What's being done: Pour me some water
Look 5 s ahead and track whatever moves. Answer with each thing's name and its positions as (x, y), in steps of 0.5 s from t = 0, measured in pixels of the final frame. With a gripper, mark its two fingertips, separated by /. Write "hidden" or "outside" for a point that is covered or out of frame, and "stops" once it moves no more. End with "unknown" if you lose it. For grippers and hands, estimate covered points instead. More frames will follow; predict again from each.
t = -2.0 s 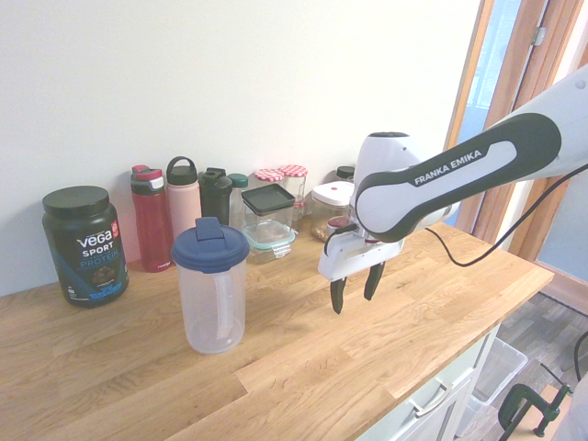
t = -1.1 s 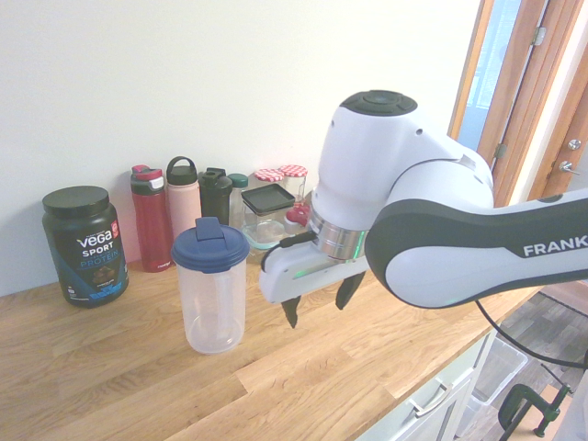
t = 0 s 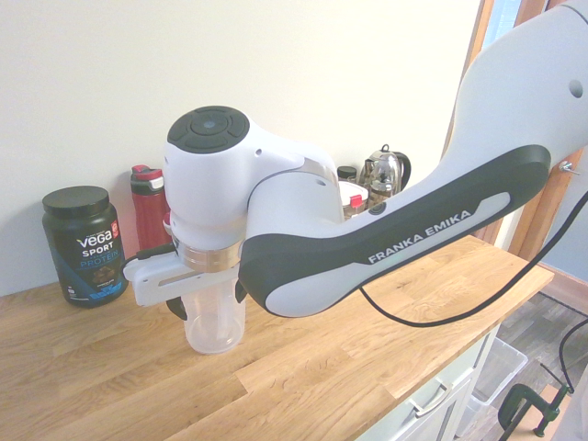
clear pitcher with blue lid: (211, 287) (209, 287) (207, 288) (215, 286) (264, 273) (319, 261) (387, 249) (438, 236) (424, 220) stops
white gripper with black fingers: (186, 320)/(239, 302) (197, 315)/(237, 301) (209, 310)/(235, 300) (229, 303)/(244, 296) (287, 287)/(300, 281) (349, 270)/(357, 265) (419, 252)/(421, 247) (470, 232)/(468, 228) (452, 209)/(451, 205) (443, 199)/(441, 195) (440, 199)/(438, 195)

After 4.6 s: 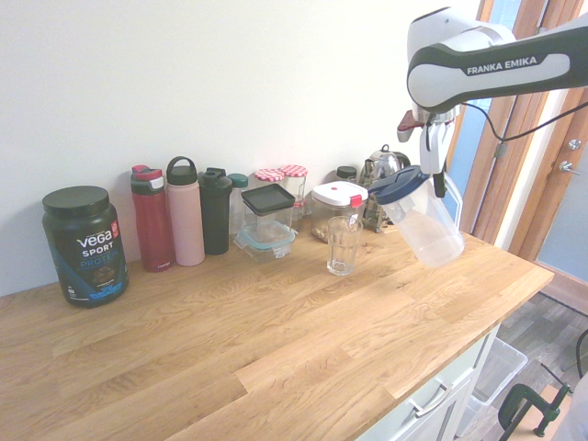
clear pitcher with blue lid: (418, 215) (421, 218) (423, 221) (425, 225) (426, 234) (425, 240) (416, 236) (405, 238) (309, 271) (245, 288) (218, 288)
white gripper with black fingers: (441, 198)/(439, 194) (439, 199)/(438, 195) (438, 200)/(436, 196) (437, 202)/(435, 198) (444, 219)/(447, 214) (448, 233)/(454, 229) (439, 237)/(447, 234) (431, 242)/(440, 238) (333, 286)/(347, 280) (259, 306)/(276, 300) (224, 305)/(242, 300)

